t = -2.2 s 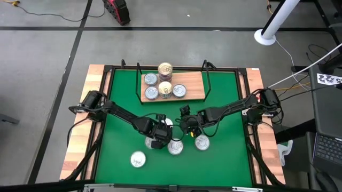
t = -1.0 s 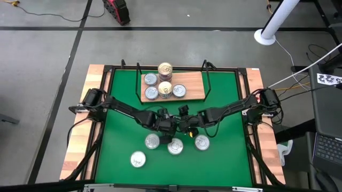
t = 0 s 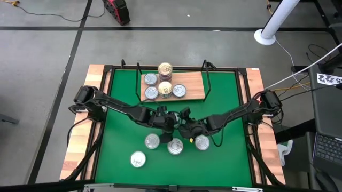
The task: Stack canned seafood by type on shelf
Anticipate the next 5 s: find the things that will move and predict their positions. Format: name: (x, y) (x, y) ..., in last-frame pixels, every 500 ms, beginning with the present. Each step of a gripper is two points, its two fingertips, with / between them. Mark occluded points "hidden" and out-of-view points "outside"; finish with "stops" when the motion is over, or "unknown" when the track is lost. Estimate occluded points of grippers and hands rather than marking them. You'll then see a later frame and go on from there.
silver-lidded teal can: (173, 118) (173, 117) (173, 116) (173, 115) (176, 103) (179, 90) (180, 86) stops
robot's left gripper: (173, 124)/(173, 124) (175, 125)/(175, 125) (175, 124)/(175, 125) (171, 120)/(171, 125) (159, 115)/(160, 121) (159, 115)/(160, 121) (159, 115)/(160, 121) (159, 115)/(160, 121) (160, 115)/(160, 121) (159, 119)/(159, 125) (156, 130)/(156, 136)
robot's right gripper: (180, 124)/(177, 116) (179, 125)/(176, 117) (178, 123)/(177, 119) (179, 117)/(178, 114) (182, 100)/(181, 97) (183, 90)/(182, 86) (183, 90)/(182, 86) (184, 91)/(183, 86) (184, 91)/(182, 83) (187, 90)/(184, 82) (188, 98)/(185, 90)

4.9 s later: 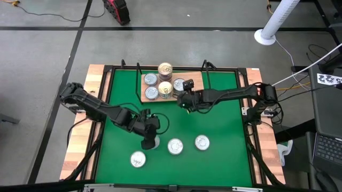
silver-lidded teal can: (152, 141) (152, 141) (152, 141) (152, 139) (152, 133) (154, 127) (160, 127) (165, 127) (167, 125) stops
robot's left gripper: (157, 127)/(157, 133) (154, 143)/(154, 149) (155, 146)/(155, 152) (152, 143)/(153, 149) (153, 137)/(153, 140) (156, 133)/(156, 133) (163, 132)/(163, 132) (167, 131)/(167, 131) (169, 130)/(169, 130) stops
robot's right gripper: (188, 95)/(185, 87) (187, 116)/(184, 107) (184, 126)/(180, 116) (183, 126)/(179, 117) (183, 131)/(179, 122) (180, 132)/(175, 123) (179, 128)/(174, 119) (178, 129)/(174, 120) (175, 129)/(171, 120) (174, 128)/(171, 122) (174, 127)/(172, 122)

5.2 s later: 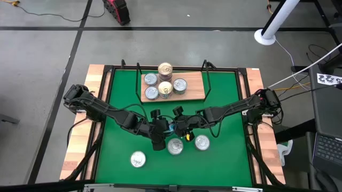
silver-lidded teal can: (169, 126) (169, 126) (169, 126) (169, 125) (169, 123) (163, 109) (153, 86) (151, 78) stops
robot's left gripper: (169, 126)/(170, 133) (169, 124)/(170, 133) (168, 121)/(168, 130) (167, 123)/(167, 128) (167, 121)/(167, 126) (164, 108)/(164, 114) (153, 84)/(155, 89) (148, 75)/(150, 80) stops
robot's right gripper: (174, 127)/(172, 122) (173, 128)/(172, 122) (171, 129)/(170, 123) (171, 129)/(170, 123) (172, 125)/(171, 116) (185, 118)/(184, 109) (189, 119)/(189, 110) (188, 120)/(188, 111) stops

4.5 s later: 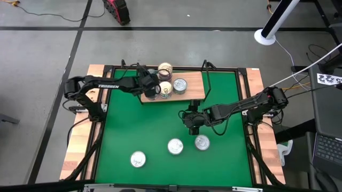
robot's left gripper: (150, 74)/(151, 79) (151, 75)/(152, 80) (151, 76)/(153, 81) (151, 76)/(153, 82) (152, 77)/(154, 85) (154, 80)/(156, 88) (157, 93)/(160, 102) (152, 137)/(153, 146) (136, 147)/(138, 156) (137, 145)/(140, 154) (137, 147)/(139, 153)
robot's right gripper: (185, 121)/(185, 111) (185, 121)/(185, 111) (185, 121)/(185, 111) (185, 121)/(185, 111) (185, 121)/(185, 111) (185, 121)/(186, 111) (186, 123)/(186, 114) (181, 129)/(181, 120) stops

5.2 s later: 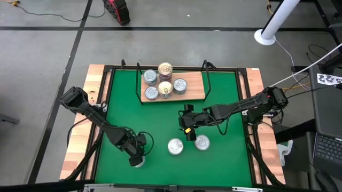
silver-lidded blue can: (137, 159) (138, 158) (146, 155) (155, 141) (161, 130) (166, 124) (166, 118) (166, 116) (166, 117) (166, 119) (167, 120)
robot's left gripper: (137, 148)/(139, 153) (139, 149)/(139, 150) (145, 147)/(145, 147) (153, 134)/(153, 134) (160, 124)/(160, 124) (165, 119)/(165, 119) (165, 112)/(165, 112) (165, 113)/(165, 113) (164, 113)/(164, 113) (163, 117)/(163, 117) (163, 118)/(163, 118)
robot's right gripper: (179, 129)/(179, 120) (179, 129)/(179, 120) (179, 129)/(178, 120) (179, 129)/(178, 120) (178, 128)/(175, 120) (177, 128)/(175, 119) (178, 126)/(177, 117) (180, 126)/(180, 117) (175, 124)/(176, 115) (172, 121)/(174, 113) (172, 122)/(174, 115)

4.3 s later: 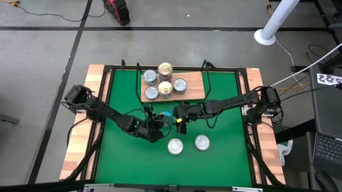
silver-lidded blue can: (166, 118) (167, 119) (167, 120) (168, 121) (168, 119) (168, 116) (166, 114) (164, 113) (163, 111) (163, 108) (163, 106)
robot's left gripper: (164, 115)/(164, 115) (163, 118)/(163, 118) (165, 118)/(165, 118) (166, 118)/(166, 118) (167, 118)/(167, 119) (166, 118)/(166, 122) (161, 123)/(161, 126) (160, 117)/(160, 120) (159, 112)/(159, 114) stops
robot's right gripper: (172, 124)/(174, 115) (172, 123)/(174, 115) (172, 124)/(173, 116) (170, 124)/(171, 118) (171, 123)/(171, 119) (170, 118)/(171, 116) (166, 108)/(166, 109) (165, 109)/(166, 110) (165, 109)/(165, 110) (164, 109)/(165, 109) (167, 101)/(166, 100)

